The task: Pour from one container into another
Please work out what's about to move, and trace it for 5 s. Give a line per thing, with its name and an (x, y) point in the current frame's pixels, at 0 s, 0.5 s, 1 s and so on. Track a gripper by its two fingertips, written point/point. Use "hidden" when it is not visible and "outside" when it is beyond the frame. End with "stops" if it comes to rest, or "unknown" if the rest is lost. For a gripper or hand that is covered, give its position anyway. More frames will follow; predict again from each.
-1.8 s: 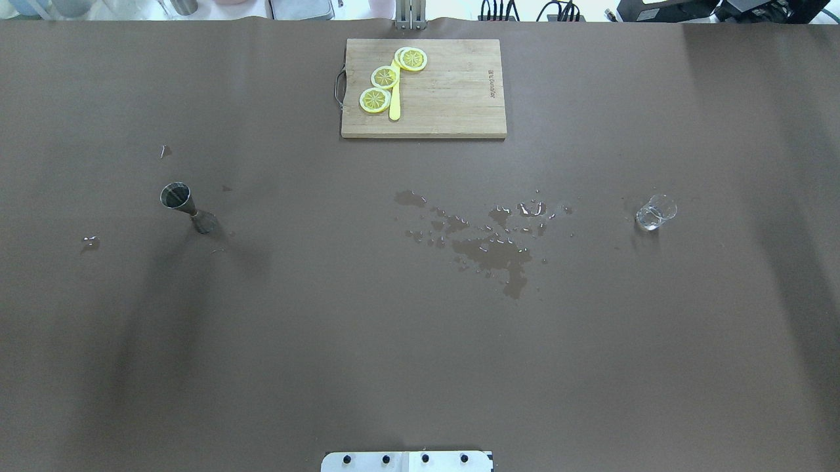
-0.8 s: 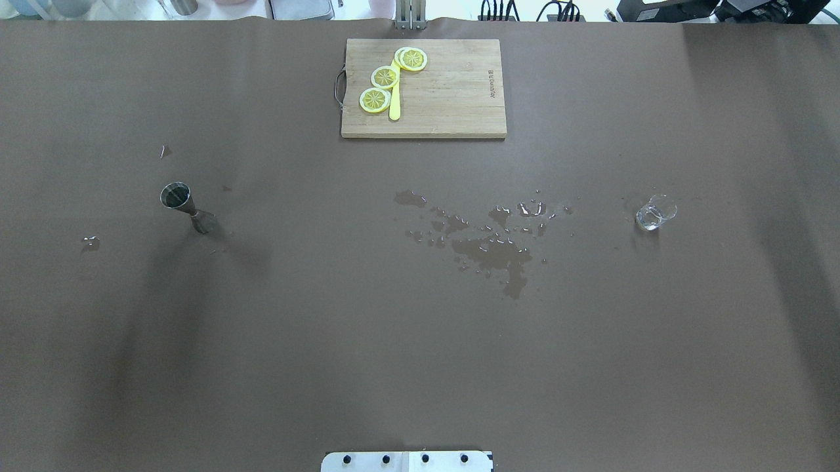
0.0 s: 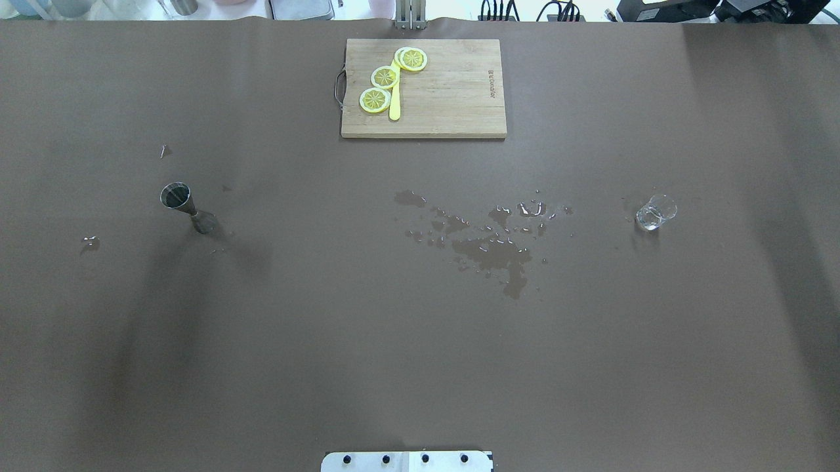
robot's left gripper: outside outside outside outside outside outside (7, 232)/(65, 219) (57, 267)/(108, 254) (72, 302)/(120, 287) (94, 330)/(145, 314) (101, 345)/(162, 327)
robot's right gripper: outside outside outside outside outside outside outside (837, 178)/outside (829, 190)/(833, 143) (818, 202)/(809, 156) (822, 218)/(806, 171)

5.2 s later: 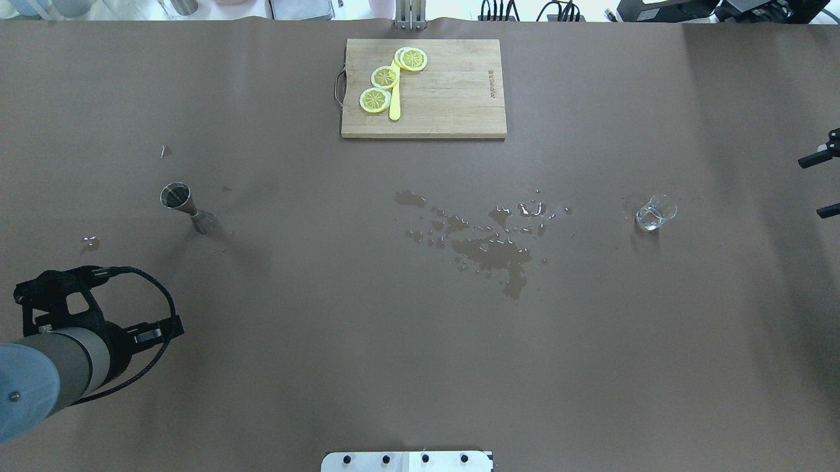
robot's left gripper: (106, 345)/(169, 326) (141, 311)/(198, 294) (160, 274)/(212, 263) (164, 262)/(216, 256) (157, 244)/(209, 238) (169, 230)/(219, 224) (166, 223)/(215, 216) (166, 217)/(215, 209) (174, 214)/(217, 207) (178, 208)/(212, 203) (179, 206)/(209, 201)
robot's right gripper: (818, 214)/(801, 168) (809, 211)/(791, 166) (806, 207)/(784, 164) (804, 212)/(776, 169) (793, 215)/(768, 171) (777, 215)/(757, 171) (766, 232)/(745, 186) (757, 211)/(747, 163) (771, 230)/(770, 181) (756, 258)/(753, 209) (725, 254)/(721, 209)

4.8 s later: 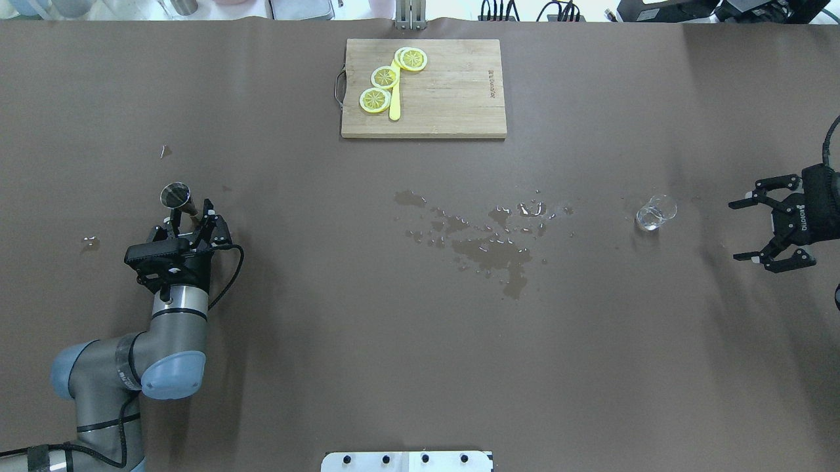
metal jigger: (189, 210) (189, 210) (189, 210) (188, 207) (184, 192) (195, 178) (246, 161) (303, 158) (360, 186) (400, 208) (418, 210)
robot's left gripper: (180, 205)/(209, 201) (180, 206)/(207, 202) (184, 202)/(209, 198) (186, 197)/(203, 194) (186, 186)/(197, 185) (199, 171)/(210, 171) (254, 156)/(265, 159) (311, 155)/(322, 160) (374, 184)/(383, 190) (405, 210)/(414, 217) (422, 209)/(430, 218)
robot's right gripper: (736, 257)/(732, 210) (711, 247)/(706, 203) (694, 236)/(688, 193) (681, 230)/(674, 189) (671, 234)/(664, 194) (670, 236)/(662, 196) (666, 233)/(658, 193) (659, 228)/(652, 189) (653, 231)/(646, 194) (649, 233)/(643, 200) (644, 228)/(641, 206)

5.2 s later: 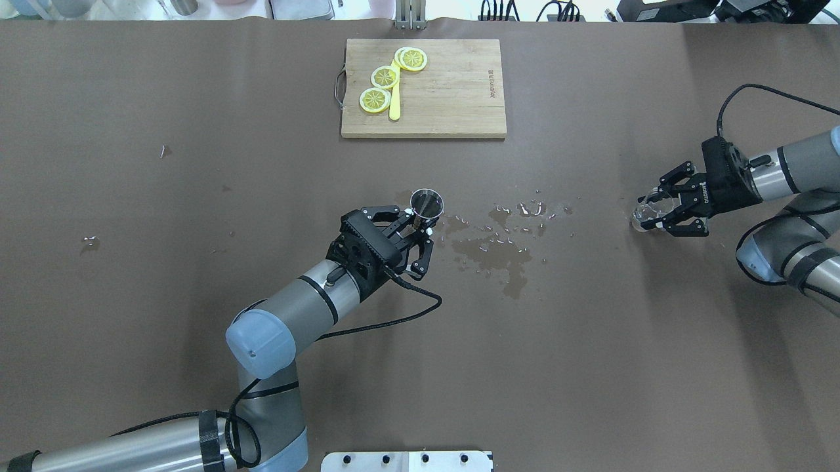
metal jigger: (425, 210) (432, 210) (446, 209) (465, 207) (471, 206) (467, 206) (466, 206) stops
small clear glass cup: (652, 210) (644, 196) (636, 177) (627, 152) (617, 133) (604, 121) (591, 117) (591, 125) (583, 133) (547, 135) (526, 146)
robot's left gripper: (429, 209)/(438, 218) (440, 211)/(448, 221) (445, 204)/(452, 213) (471, 204)/(479, 213) (472, 202)/(480, 211) (470, 202)/(478, 212) (470, 202)/(477, 211) (467, 199)/(475, 209) stops
robot's right gripper: (642, 225)/(639, 204) (631, 214)/(630, 193) (622, 194)/(622, 172) (614, 169)/(616, 146) (607, 153)/(609, 128) (591, 145)/(592, 118) (580, 145)/(582, 117) (588, 151)/(588, 122) (580, 160)/(579, 131) (550, 168)/(549, 139) (531, 178)/(530, 147)

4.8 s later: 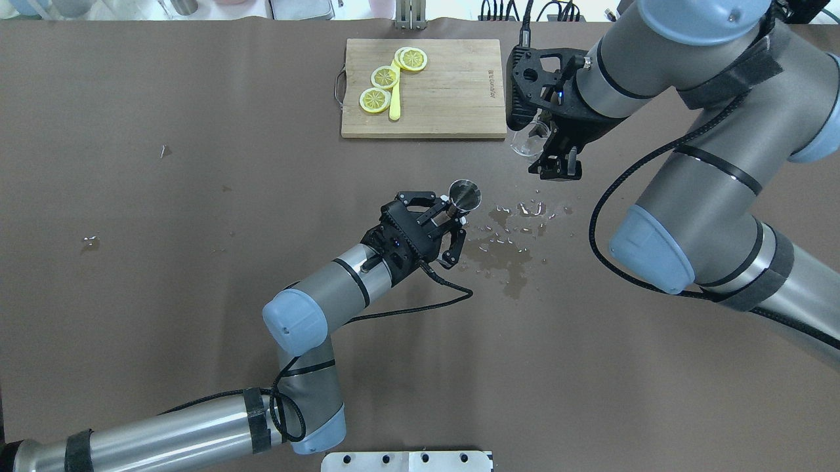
small clear glass cup: (529, 138) (522, 160) (517, 185) (521, 190) (519, 190) (509, 185) (505, 185) (508, 185) hidden hidden hidden
robot's right gripper: (535, 171)/(534, 141) (529, 191)/(528, 160) (526, 214)/(524, 183) (533, 222)/(531, 191) (532, 218)/(531, 188) (521, 209)/(521, 180) (523, 213)/(521, 183) (529, 212)/(525, 182) (523, 208)/(519, 179) (522, 208)/(518, 180) (510, 203)/(506, 175)

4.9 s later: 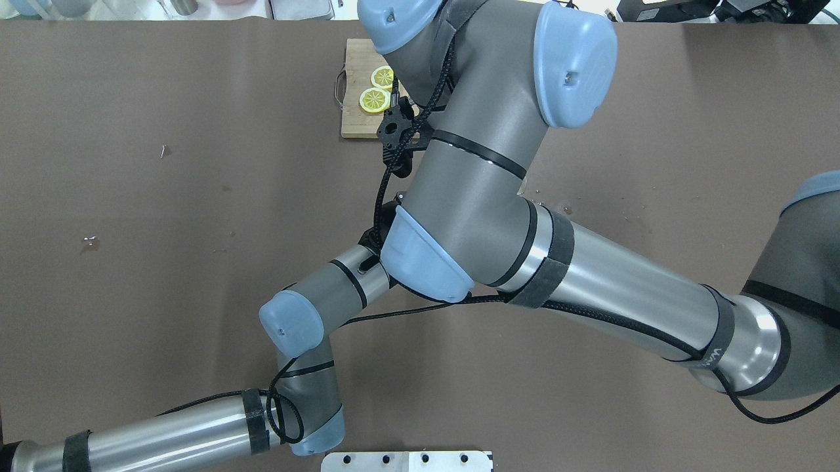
small clear glass cup: hidden (513, 177) (514, 174) (511, 171) (504, 169) (499, 172) (495, 172) hidden hidden hidden (509, 170)
robot's left gripper: (465, 196)/(473, 206) (465, 196)/(473, 206) (465, 196)/(473, 206) (464, 196)/(471, 206) (463, 196)/(471, 206) (463, 196)/(470, 206) (462, 196)/(470, 206) (462, 196)/(470, 205) (451, 188)/(459, 198) (431, 168)/(439, 177) (406, 142)/(414, 151)
robot's right gripper: (510, 204)/(507, 176) (515, 201)/(511, 173) (517, 195)/(512, 167) (515, 193)/(508, 166) (510, 192)/(504, 164) (507, 193)/(500, 166) (502, 193)/(496, 165) (500, 193)/(492, 164) (509, 200)/(501, 169) (518, 195)/(510, 164) (534, 192)/(526, 161)

